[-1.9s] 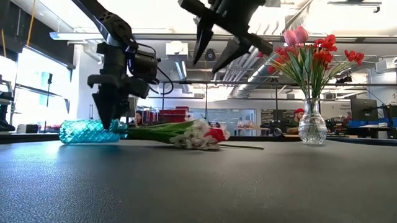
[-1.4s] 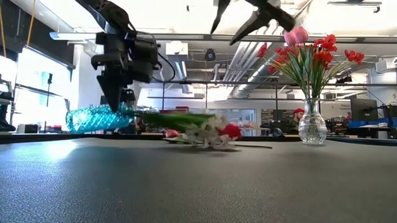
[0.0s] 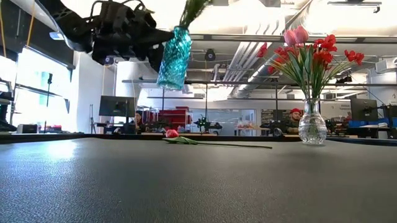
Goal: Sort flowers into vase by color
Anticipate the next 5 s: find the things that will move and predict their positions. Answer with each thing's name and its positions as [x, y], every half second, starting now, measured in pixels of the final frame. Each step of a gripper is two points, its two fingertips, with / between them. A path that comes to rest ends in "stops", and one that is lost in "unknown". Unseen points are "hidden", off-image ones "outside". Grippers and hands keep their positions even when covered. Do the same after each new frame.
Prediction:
blue glass vase: [174, 59] [171, 59] [149, 89] [127, 111] [116, 116] [119, 117] stops
white flower bouquet: [193, 11] [181, 9] [158, 31] [135, 55] [122, 68] [124, 63] [127, 58] stops
left gripper: [175, 35]/[174, 42] [170, 34]/[168, 41] [152, 68]/[149, 73] [135, 94]/[129, 97] [126, 101]/[118, 102] [128, 103]/[121, 104] [131, 105]/[123, 106] [131, 107]/[124, 108] [130, 109]/[123, 110] [127, 111]/[120, 111] [126, 112]/[119, 112]
right gripper: outside [163, 19]/[181, 31] [156, 18]/[173, 32] [152, 18]/[166, 34] [155, 18]/[169, 34] [176, 17]/[185, 33] [197, 15]/[202, 32] [207, 58]/[214, 71] [207, 114]/[216, 119] [211, 139]/[219, 139] [214, 146]/[220, 144]

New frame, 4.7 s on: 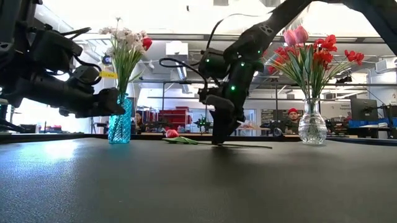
red tulip: [208, 141] [206, 141] [204, 141] [203, 139] [200, 111] [201, 45] [216, 11] [222, 5] [218, 2] [198, 5] [141, 15]
left gripper: [125, 112]/[119, 112] [126, 112]/[119, 112] [127, 115]/[117, 116] [127, 119]/[117, 126] [134, 93]/[131, 111] [158, 32]/[159, 59] [176, 0]/[181, 17] [179, 0]/[188, 0] [181, 0]/[184, 0] [169, 1]/[170, 1] [149, 7]/[146, 8]
right gripper: [214, 144]/[221, 143] [214, 146]/[219, 144] [215, 146]/[218, 146] [214, 144]/[217, 144] [209, 113]/[212, 114] [204, 43]/[207, 45] [212, 9]/[214, 12] [211, 1]/[214, 3] [206, 0]/[209, 0] [197, 0]/[202, 3] [195, 2]/[202, 16]

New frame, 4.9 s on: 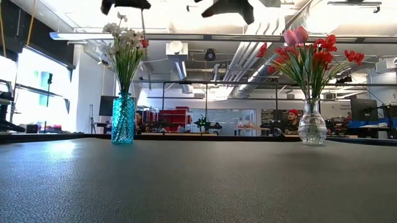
red tulip: [142, 14] [135, 22] [131, 29] [132, 33] [132, 29] [134, 30] [137, 40] [136, 46] [135, 51] [136, 46] [133, 45]
left gripper: [151, 6]/[148, 7] [143, 11]/[140, 13] [141, 21]/[137, 22] [143, 23]/[140, 25] [143, 19]/[140, 21] [145, 21]/[141, 23] [148, 35]/[145, 37] [147, 43]/[144, 44] [146, 50]/[143, 51] [147, 48]/[141, 50] [142, 30]/[133, 34]
right gripper: [194, 1]/[202, 15] [197, 5]/[205, 20] [197, 11]/[204, 26] [197, 12]/[204, 27] [196, 12]/[204, 27] [196, 11]/[204, 27] [197, 12]/[205, 27] [199, 13]/[206, 28] [201, 14]/[208, 29] [201, 8]/[208, 25] [202, 6]/[209, 24]

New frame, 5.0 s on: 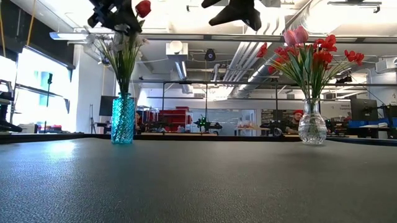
left gripper: [142, 30]/[133, 34] [147, 6]/[140, 17] outside outside outside [127, 0]/[125, 0] outside [115, 0]/[113, 0] [119, 1]/[118, 2] [121, 3]/[120, 6] [110, 0]/[110, 0]
right gripper: [202, 6]/[209, 24] [204, 5]/[211, 21] [215, 0]/[221, 11] outside outside [297, 0]/[298, 0] outside outside [310, 0]/[312, 0] stops

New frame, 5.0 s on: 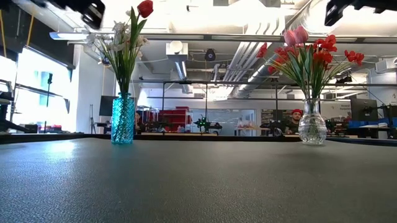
left gripper: [110, 0]/[110, 0] [117, 10]/[116, 13] [103, 26]/[102, 30] [89, 36]/[88, 40] [82, 39]/[81, 42] [79, 43]/[78, 46] [80, 46]/[79, 50] stops
right gripper: [311, 0]/[312, 0] [316, 0]/[316, 0] [323, 0]/[324, 1] [325, 6]/[326, 8] [319, 24]/[320, 27] [317, 41]/[317, 44] [318, 47]/[318, 50] [318, 52]/[319, 55] stops

